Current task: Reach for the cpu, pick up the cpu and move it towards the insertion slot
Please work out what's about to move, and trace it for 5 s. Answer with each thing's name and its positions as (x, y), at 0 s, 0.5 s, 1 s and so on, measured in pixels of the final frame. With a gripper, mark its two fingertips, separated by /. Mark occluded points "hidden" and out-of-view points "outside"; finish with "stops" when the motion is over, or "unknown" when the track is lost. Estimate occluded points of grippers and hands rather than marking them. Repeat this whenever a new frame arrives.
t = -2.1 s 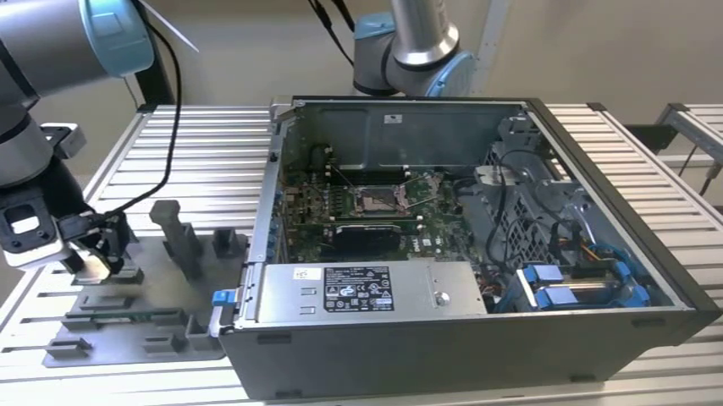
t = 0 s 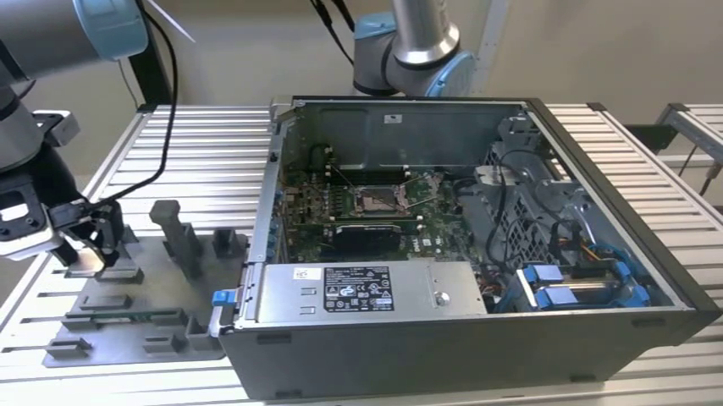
square silver CPU: (86, 264) (84, 262) (83, 260) (81, 257) (78, 254) (75, 249) (72, 246) (68, 241) (64, 237) (60, 232) (56, 227)
gripper: (90, 259)/(90, 259) (89, 258)/(89, 258) (88, 256)/(88, 256) (86, 254)/(86, 254) (83, 250)/(83, 250) (80, 246)/(80, 246) (78, 242)/(78, 242) (75, 238)/(75, 238) (71, 234)/(71, 234) (68, 229)/(68, 229) (65, 225)/(65, 225)

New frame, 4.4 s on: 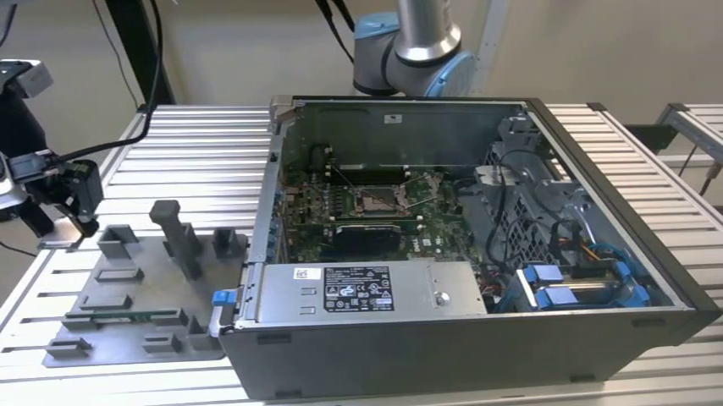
square silver CPU: (61, 233) (56, 228) (52, 224) (48, 219) (44, 214) (39, 207) (33, 199) (28, 192) (23, 186) (18, 180) (14, 175)
gripper: (69, 230)/(69, 230) (65, 226)/(65, 226) (62, 221)/(62, 221) (58, 216)/(58, 216) (54, 211)/(54, 211) (50, 205)/(50, 205) (44, 197)/(44, 197) (39, 190)/(39, 190) (33, 183)/(33, 183) (29, 177)/(29, 177) (26, 173)/(26, 173)

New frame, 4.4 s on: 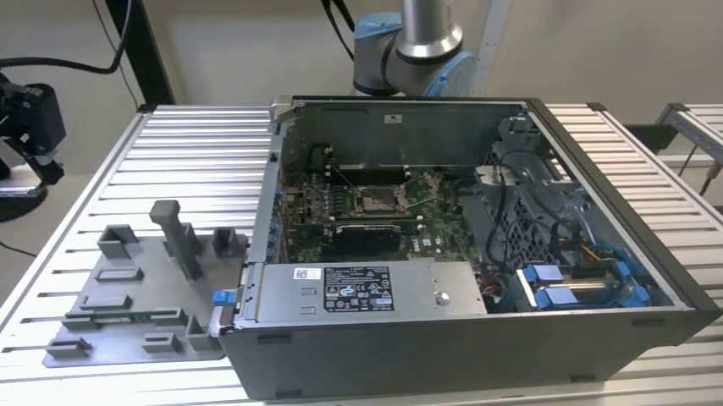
square silver CPU: (19, 182) (15, 176) (14, 174) (14, 174) (15, 174) (23, 174) (31, 173) (41, 173) (51, 173) (60, 172) (69, 171)
gripper: (30, 179)/(30, 179) (26, 173)/(26, 173) (26, 173)/(26, 173) (26, 173)/(26, 173) (28, 173)/(28, 173) (38, 173)/(38, 173) (48, 173)/(48, 173) (57, 173)/(57, 173) (66, 173)/(66, 173) (75, 173)/(75, 173) (85, 173)/(85, 173)

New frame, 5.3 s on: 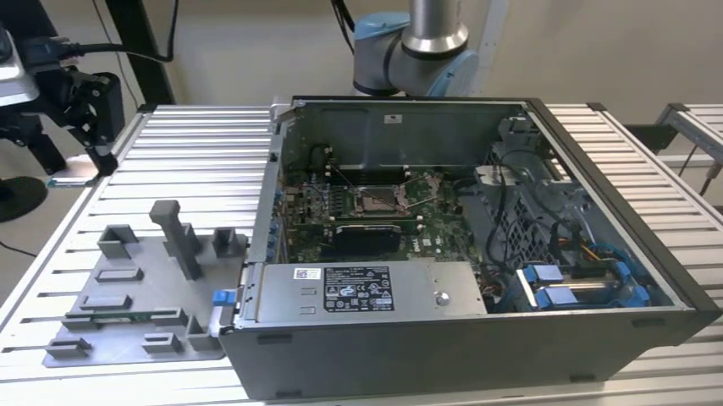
square silver CPU: (76, 171) (86, 171) (95, 170) (104, 170) (114, 170) (124, 170) (134, 170) (145, 169) (155, 169) (164, 168) (174, 168)
gripper: (90, 173)/(90, 173) (99, 173)/(99, 173) (108, 173)/(108, 173) (117, 173)/(117, 173) (127, 173)/(127, 173) (138, 173)/(138, 173) (149, 173)/(149, 173) (159, 173)/(159, 173) (169, 173)/(169, 173) (178, 173)/(178, 173) (187, 173)/(187, 173)

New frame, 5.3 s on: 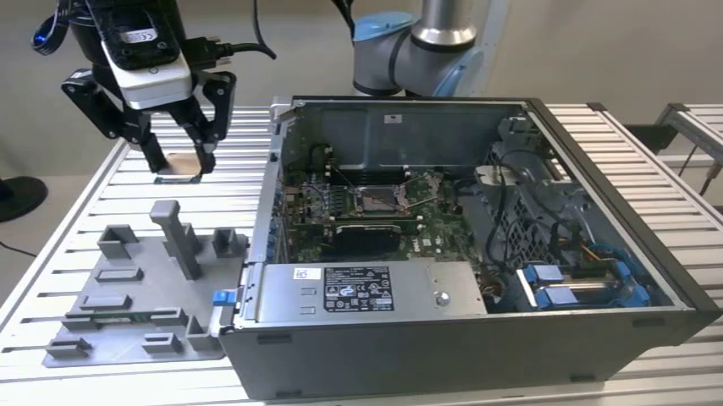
square silver CPU: (180, 168) (189, 167) (199, 167) (209, 166) (218, 166) (227, 166) (235, 165) (242, 165) (250, 165) (257, 165) (264, 165)
gripper: (193, 173)/(193, 173) (202, 173)/(202, 173) (211, 173)/(211, 173) (221, 173)/(221, 173) (231, 173)/(231, 173) (240, 173)/(240, 173) (249, 172)/(249, 172) (258, 172)/(258, 172) (265, 172)/(265, 172) stops

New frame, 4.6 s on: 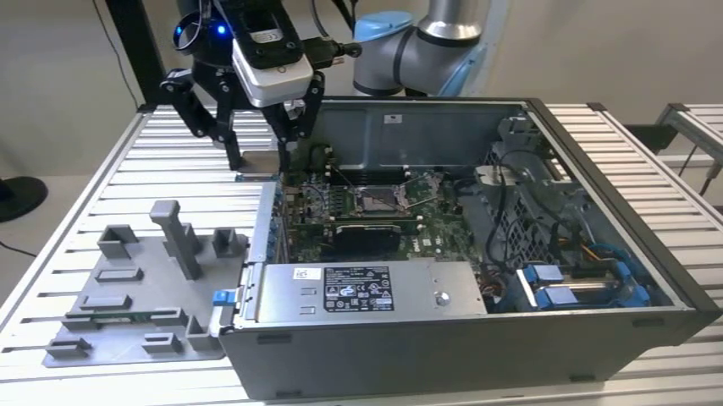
square silver CPU: (259, 165) (265, 165) (271, 165) (278, 165) (284, 164) (291, 164) (298, 164) (304, 164) (310, 164) (319, 163) (325, 162)
gripper: (269, 172)/(269, 172) (269, 172)/(269, 172) (276, 172)/(276, 172) (285, 172)/(285, 172) (294, 172)/(294, 172) (301, 172)/(301, 172) (307, 172)/(307, 172) (313, 172)/(313, 172) (319, 172)/(319, 172) (327, 172)/(327, 172) (336, 172)/(336, 172)

